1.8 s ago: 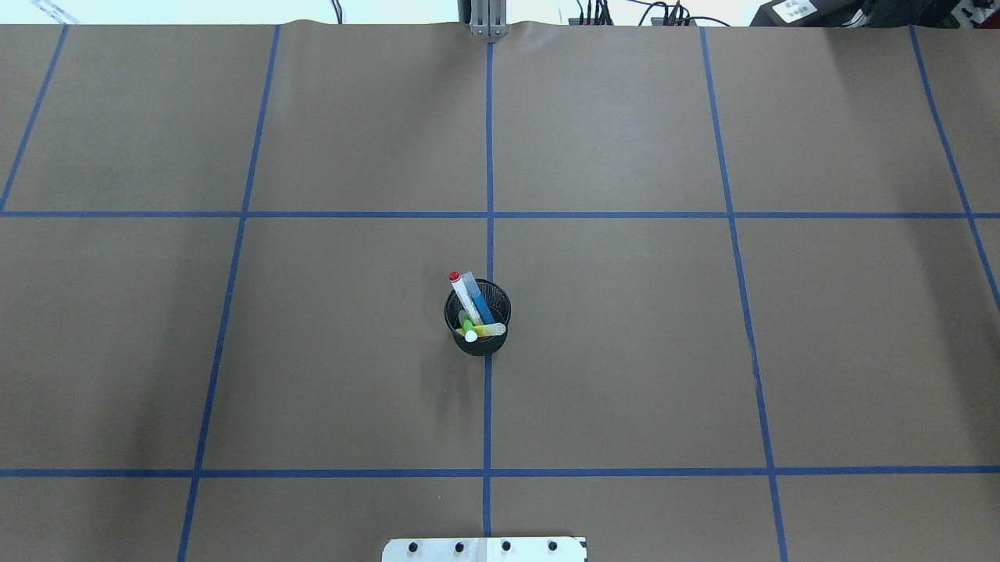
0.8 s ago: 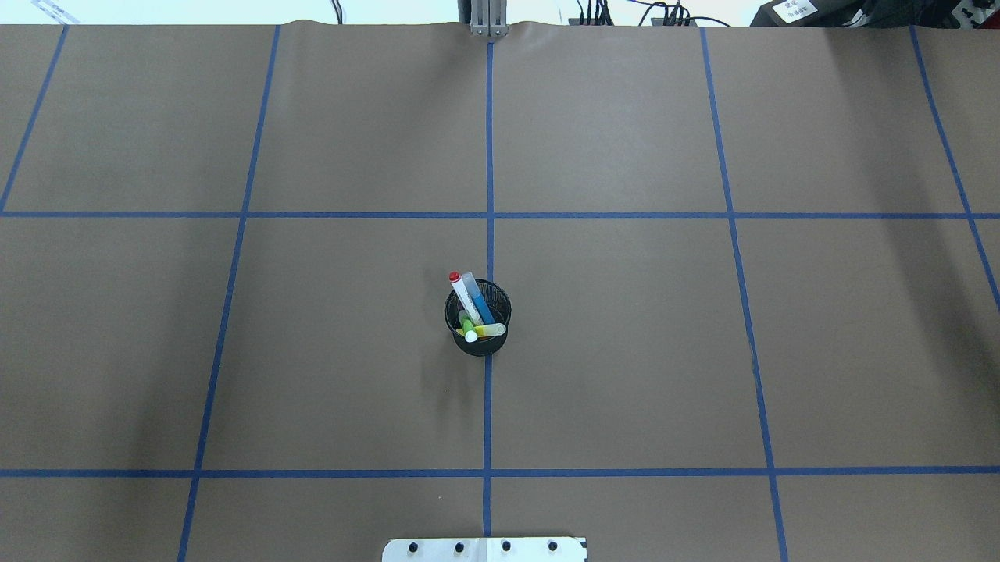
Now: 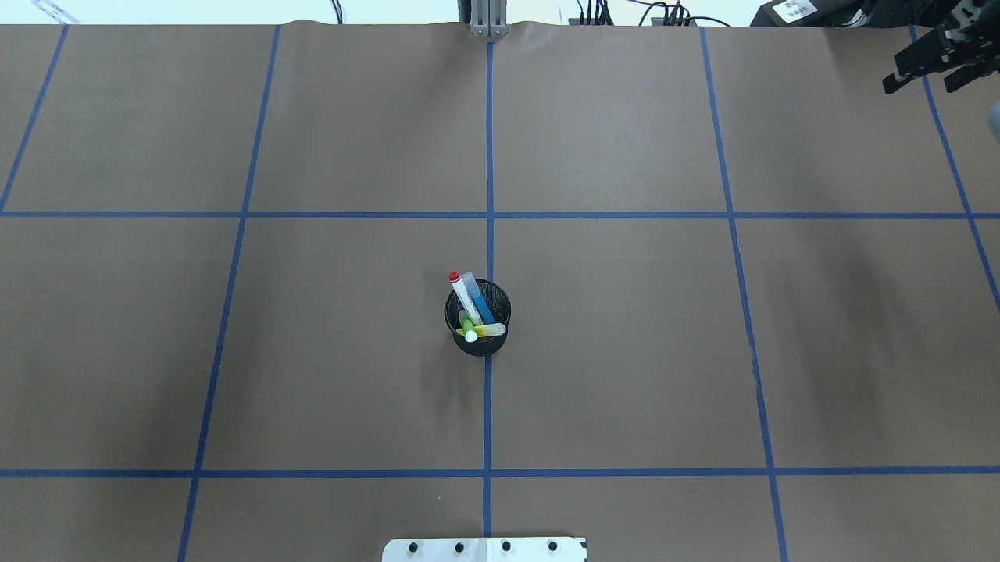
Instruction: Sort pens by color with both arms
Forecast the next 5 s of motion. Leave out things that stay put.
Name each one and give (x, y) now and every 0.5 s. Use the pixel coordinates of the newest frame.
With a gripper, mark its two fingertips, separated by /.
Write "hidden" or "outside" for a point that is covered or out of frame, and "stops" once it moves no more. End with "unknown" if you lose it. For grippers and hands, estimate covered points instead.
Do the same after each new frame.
robot's right gripper: (889, 89)/(946, 87) (778, 110)/(834, 105) (676, 127)/(733, 118) (604, 109)/(669, 111) (559, 115)/(625, 128) (514, 160)/(579, 161) (492, 192)/(555, 183) (473, 215)/(533, 194) (468, 235)/(525, 210) (468, 258)/(526, 232) (467, 277)/(524, 249)

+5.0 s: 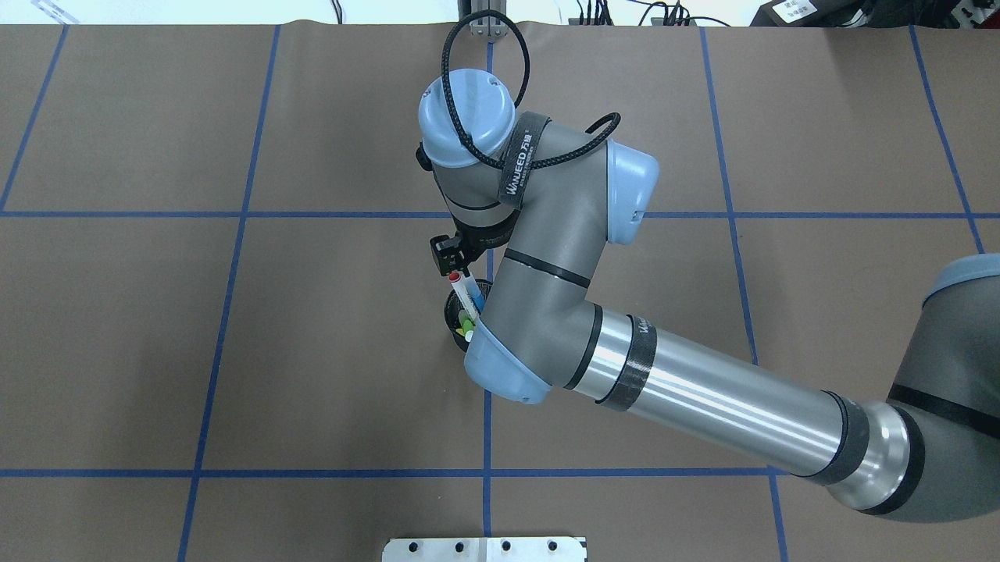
robot's right gripper: (467, 276)/(524, 248) (469, 280)/(525, 252) (469, 280)/(525, 250) (477, 276)/(531, 246) (498, 270)/(551, 238) (508, 269)/(561, 237) (491, 266)/(548, 238) (469, 260)/(534, 253) (460, 267)/(525, 284) (460, 256)/(520, 280) (449, 272)/(505, 297)

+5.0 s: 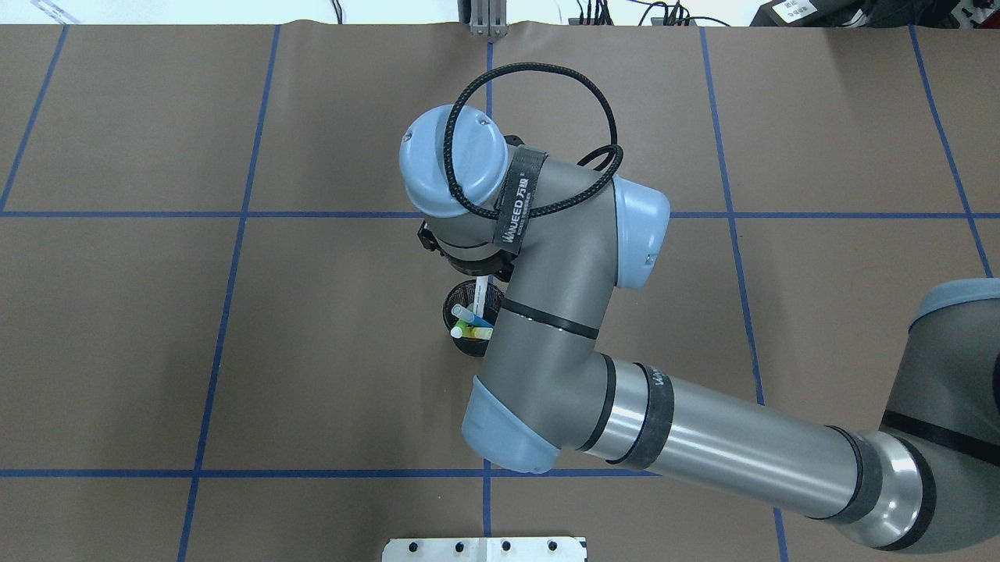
robot's right gripper: (451, 270)/(507, 295) (440, 294)/(491, 319) (444, 303)/(484, 323) (441, 302)/(476, 319) (446, 301)/(476, 315) (451, 302)/(480, 315) stops

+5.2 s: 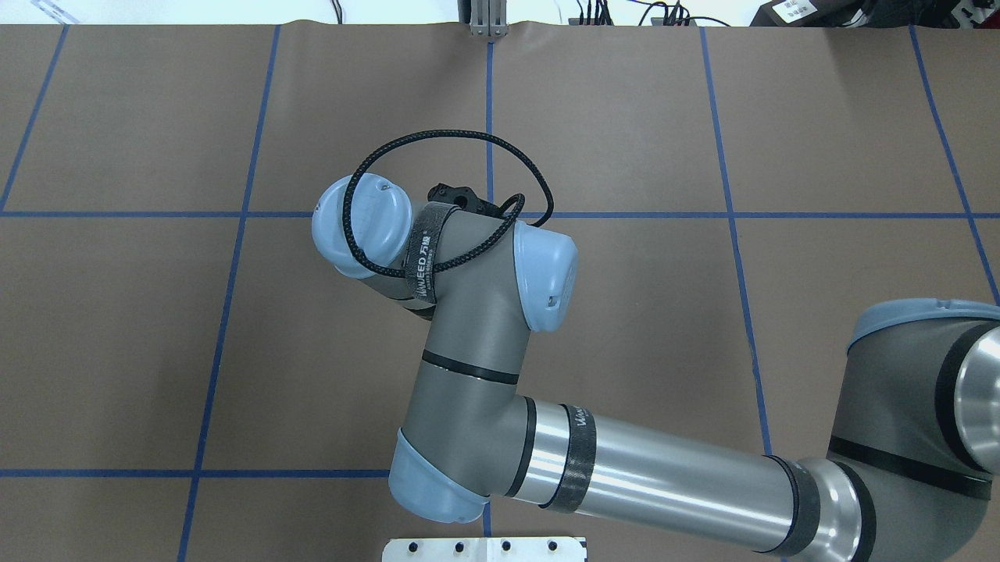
robot's right gripper: (457, 307)/(479, 318) (459, 309)/(481, 319) (463, 311)/(479, 318) (465, 312)/(476, 317) (460, 312)/(471, 317) (468, 303)/(481, 308) (474, 251)/(488, 256) (485, 177)/(499, 181) (504, 142)/(516, 143) (527, 142)/(538, 141) (532, 162)/(543, 160)

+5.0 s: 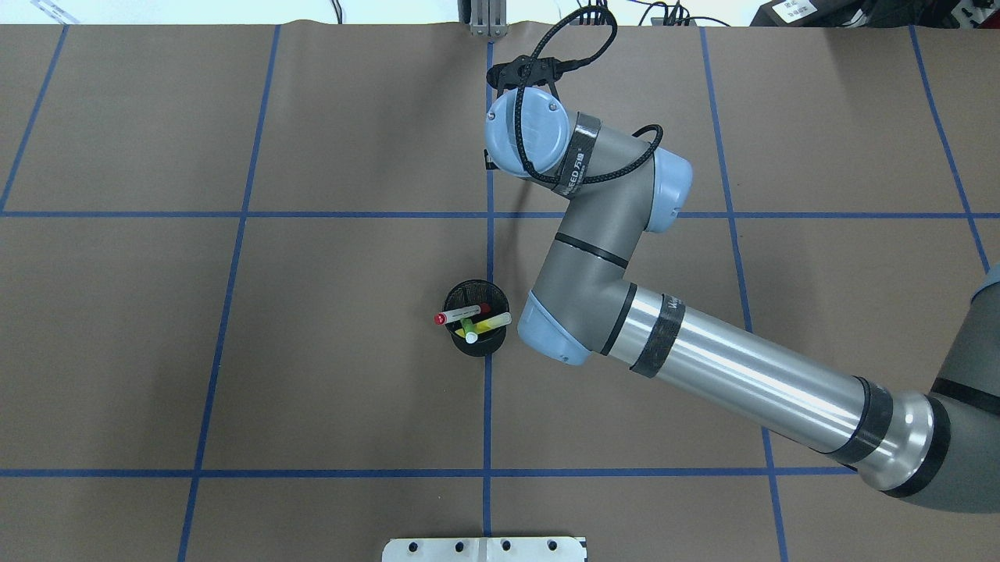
robot's left gripper: outside outside outside outside (52, 178)/(114, 169) (226, 227)/(293, 210) (325, 273)/(391, 257) (376, 301)/(439, 292) (403, 323)/(455, 322) (417, 316)/(464, 319) (411, 296)/(455, 305)
robot's right gripper: (531, 160)/(542, 159) (533, 181)/(544, 179) (519, 193)/(551, 187) (536, 186)/(594, 172) (606, 165)/(662, 153) (624, 151)/(682, 144) (621, 144)/(681, 142) (619, 144)/(679, 141) (621, 143)/(681, 140) (621, 144)/(681, 140) (615, 148)/(676, 146)

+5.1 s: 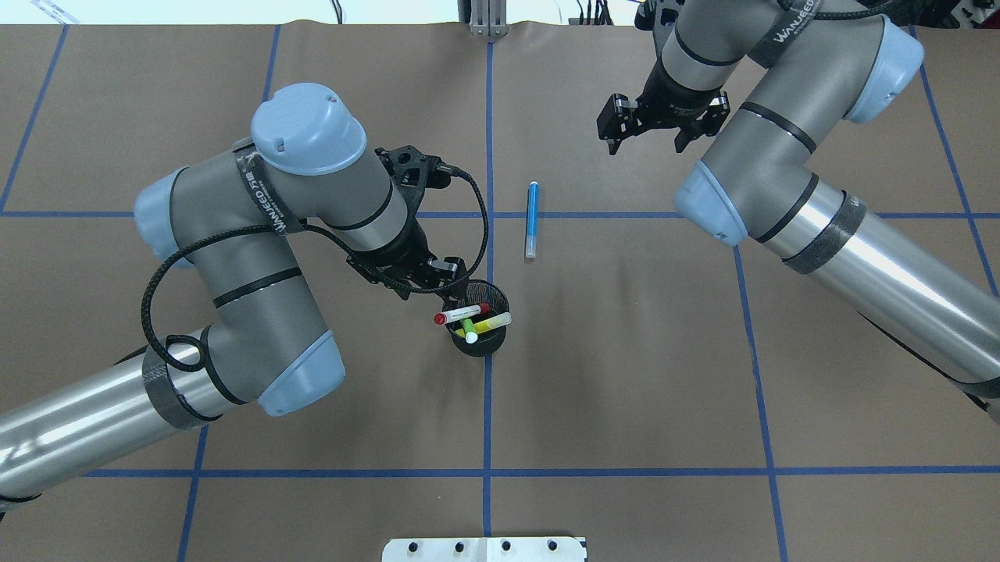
white marker with red cap: (462, 314) (462, 314) (462, 314) (462, 314) (462, 314) (463, 313) (464, 309) (464, 309) (462, 304) (457, 254) (447, 228)
robot's left gripper: (411, 295)/(454, 303) (418, 305)/(462, 315) (424, 314)/(460, 323) (430, 322)/(458, 329) (438, 325)/(456, 330) (442, 325)/(455, 328) (443, 323)/(455, 326) (444, 324)/(456, 327) (440, 318)/(452, 322) (438, 267)/(452, 268) (458, 220)/(471, 218)

